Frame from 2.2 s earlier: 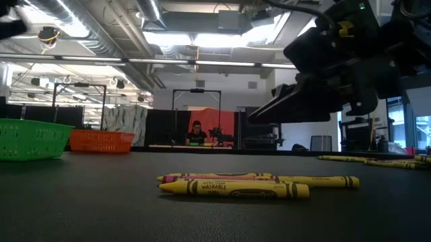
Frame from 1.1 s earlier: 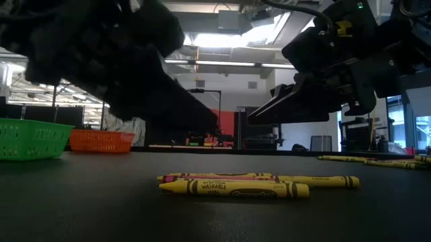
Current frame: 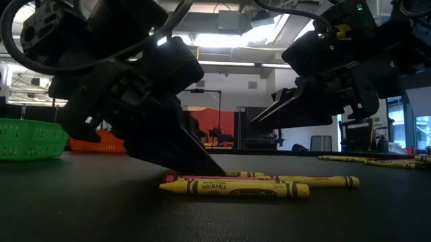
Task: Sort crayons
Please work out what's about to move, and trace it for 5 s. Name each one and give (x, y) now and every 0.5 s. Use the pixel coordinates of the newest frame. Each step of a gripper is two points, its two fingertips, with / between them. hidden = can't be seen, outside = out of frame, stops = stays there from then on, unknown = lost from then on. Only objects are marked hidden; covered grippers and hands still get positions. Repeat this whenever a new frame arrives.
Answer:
yellow crayon: (207, 176) (200, 151) (165, 88) (111, 91) (57, 94) hidden hidden hidden hidden hidden hidden
yellow crayon: (302, 182) (302, 182) (302, 182) (302, 182) (302, 182) (302, 182) (302, 182) (302, 182) (302, 182) (302, 181) (292, 175)
left gripper: (224, 175)/(214, 173) (215, 153)/(207, 151) (169, 91)/(164, 91) (111, 92)/(107, 91) (53, 92)/(50, 91) (68, 84)/(62, 82) (83, 76)/(74, 74) (98, 69)/(86, 65) (135, 103)/(129, 103) (142, 119)/(136, 121) (145, 117)/(138, 119)
right gripper: (255, 127)/(250, 124) (255, 127)/(250, 124) (252, 126)/(247, 122) (250, 126)/(244, 121) (248, 126)/(242, 120) (244, 121)/(239, 116) (241, 116)/(235, 112) (238, 111)/(232, 108) (296, 140)/(268, 139) (330, 168)/(296, 165) (303, 178)/(287, 173)

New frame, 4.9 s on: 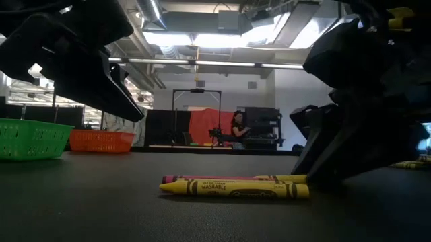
yellow crayon: (300, 180) (262, 154) (230, 128) (215, 109) (216, 101) (217, 94) (214, 87) (183, 86) (118, 91) (53, 96) (23, 106)
left gripper: (143, 118)/(136, 120) (153, 112)/(145, 114) (166, 108)/(158, 111) (180, 105)/(173, 109) (190, 94)/(184, 99) (199, 84)/(195, 89) (202, 75)/(198, 81) (172, 74)/(167, 79) (110, 79)/(106, 81) (49, 84)/(45, 84) (22, 93)/(17, 93)
right gripper: (311, 184)/(294, 178) (272, 158)/(262, 154) (239, 132)/(235, 129) (225, 113)/(222, 111) (220, 103)/(220, 104) (216, 94)/(219, 97) (213, 82)/(220, 86) (218, 76)/(228, 79) (235, 86)/(243, 88) (253, 95)/(257, 97) (256, 98)/(260, 100)

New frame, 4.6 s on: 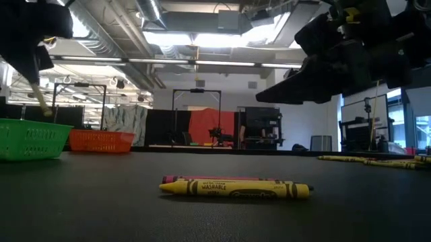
yellow crayon: (40, 97) (19, 108) (25, 91) (11, 101) hidden hidden hidden hidden hidden hidden hidden
yellow crayon: (234, 189) (234, 189) (234, 189) (234, 189) (234, 189) (234, 189) (234, 189) (234, 189) (234, 188) (235, 191) (240, 199)
left gripper: (37, 85)/(32, 84) (19, 95)/(13, 95) (23, 78)/(17, 78) (21, 88)/(14, 88) (54, 81)/(40, 77) (104, 75)/(78, 70) (151, 93)/(120, 98) (182, 120)/(154, 125) (202, 152)/(182, 153) (214, 174)/(201, 172) (212, 177)/(203, 175)
right gripper: (256, 97)/(260, 99) (256, 98)/(260, 101) (255, 98)/(259, 100) (255, 97)/(259, 100) (257, 100)/(261, 102) (260, 103)/(264, 105) (263, 102)/(268, 105) (270, 105)/(273, 106) (280, 111)/(279, 109) (286, 115)/(282, 110) (285, 118)/(281, 112)

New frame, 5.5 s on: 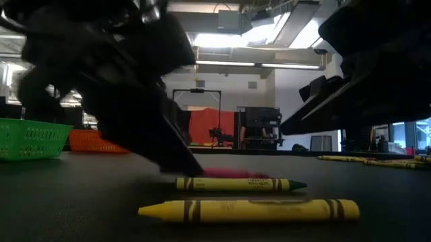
green crayon: (240, 185) (240, 185) (240, 185) (240, 185) (240, 185) (240, 185) (240, 185) (240, 185) (242, 184) (220, 124) (169, 77)
left gripper: (201, 173)/(193, 171) outside outside outside (24, 16)/(13, 7) (106, 59)/(88, 53) (197, 124)/(168, 121) (222, 170)/(193, 166) (225, 185)/(209, 182) (202, 123)/(194, 122) (160, 73)/(155, 73)
right gripper: (285, 132)/(280, 127) (284, 131)/(280, 126) (284, 130)/(279, 125) (284, 129)/(279, 124) (272, 129)/(268, 123) (280, 146)/(262, 140) (283, 149)/(258, 144) (279, 145)/(256, 140) (279, 148)/(256, 143) (281, 125)/(261, 120) (273, 112)/(263, 108)

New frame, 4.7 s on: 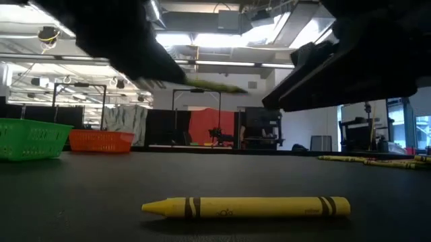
green crayon: (204, 85) (146, 71) (123, 98) (107, 118) hidden hidden hidden hidden hidden hidden hidden
yellow crayon: (246, 208) (246, 208) (246, 208) (246, 208) (246, 208) (246, 208) (246, 208) (246, 208) (246, 208) (234, 186) (206, 133)
left gripper: (185, 81)/(178, 81) (143, 68)/(139, 67) (121, 95)/(118, 94) (107, 116)/(104, 115) (113, 118)/(104, 113) (145, 113)/(120, 100) (169, 94)/(132, 95) (213, 88)/(152, 97) (259, 142)/(189, 141) (245, 190)/(204, 179) (208, 135)/(183, 130)
right gripper: (283, 108)/(264, 104) (267, 115)/(262, 111) (265, 115)/(261, 110) (266, 116)/(261, 111) (266, 116)/(261, 111) (266, 116)/(261, 111) (266, 116)/(261, 111) (266, 115)/(261, 110) (266, 115)/(261, 110) (269, 116)/(263, 112) (273, 117)/(264, 114)

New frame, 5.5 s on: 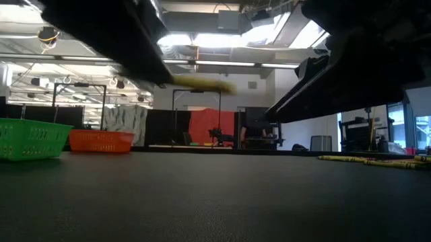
yellow crayon: (178, 80) (92, 52) (30, 70) (3, 108) hidden hidden hidden hidden hidden hidden hidden
left gripper: (171, 81)/(162, 82) (90, 54)/(82, 52) (32, 59)/(26, 57) outside outside (68, 48)/(28, 58) (139, 85)/(93, 90) (178, 99)/(172, 104) (195, 93)/(191, 99) stops
right gripper: (277, 118)/(265, 116) (280, 124)/(267, 120) (272, 121)/(264, 117) (271, 120)/(263, 116) (270, 113)/(263, 110) (268, 89)/(265, 85) (288, 97)/(285, 95) (311, 126)/(308, 124) (330, 147)/(324, 147) (331, 152)/(324, 152) (333, 155)/(323, 155)

